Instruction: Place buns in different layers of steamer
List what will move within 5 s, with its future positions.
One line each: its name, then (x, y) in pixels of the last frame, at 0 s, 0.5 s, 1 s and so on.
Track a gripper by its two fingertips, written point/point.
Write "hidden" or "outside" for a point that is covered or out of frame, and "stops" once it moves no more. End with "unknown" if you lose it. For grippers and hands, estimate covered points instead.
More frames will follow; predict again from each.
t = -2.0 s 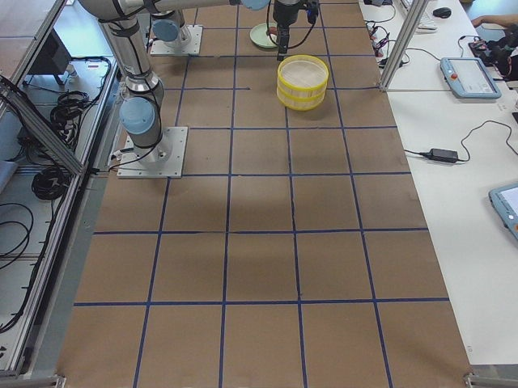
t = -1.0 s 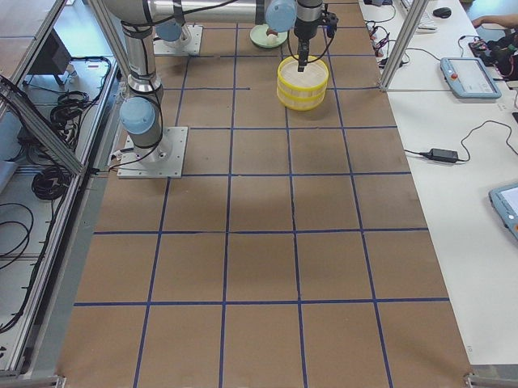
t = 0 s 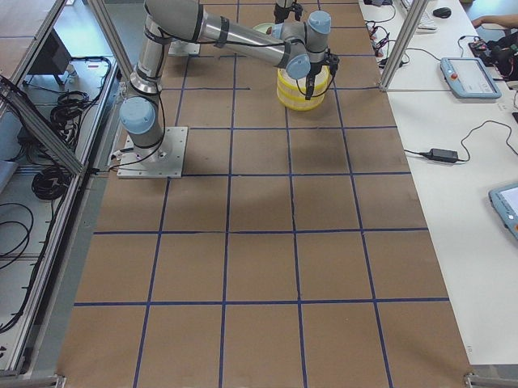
yellow upper steamer layer: (303, 78) (303, 78) (303, 76) (303, 77) (303, 98) (303, 111) (303, 110) (306, 89) (307, 77) stops
robot's left gripper: (275, 29)/(275, 40) (273, 36)/(273, 42) (281, 30)/(281, 31) (295, 28)/(295, 28) (303, 49)/(303, 49) (302, 68)/(303, 69) (301, 47)/(303, 57) (287, 19)/(285, 30) (270, 18)/(267, 28) (269, 24)/(267, 32) (274, 24)/(274, 26)
robot's right gripper: (308, 85)/(308, 98) (307, 91)/(307, 96) (303, 90)/(303, 91) (307, 93)/(307, 95) (312, 121)/(313, 123) (310, 127)/(311, 128) (311, 125)/(311, 127) (311, 108)/(311, 109) (307, 87)/(307, 89) stops

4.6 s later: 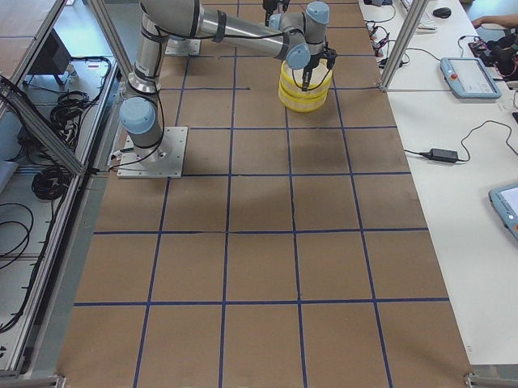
robot's left gripper: (269, 26)/(267, 32) (278, 21)/(277, 22) (288, 15)/(288, 16) (294, 20)/(294, 21) (298, 24)/(299, 24) (302, 31)/(302, 32) (302, 42)/(303, 42) (307, 58)/(308, 58) (305, 61)/(311, 63) (306, 47)/(310, 53) (293, 6)/(292, 15)
robot's right gripper: (305, 89)/(304, 90) (303, 89)/(303, 91) (303, 90)/(303, 91) (304, 91)/(303, 92) (304, 90)/(303, 92) (303, 90)/(303, 93) (308, 80)/(307, 89) (292, 58)/(292, 69) (280, 48)/(280, 61) stops

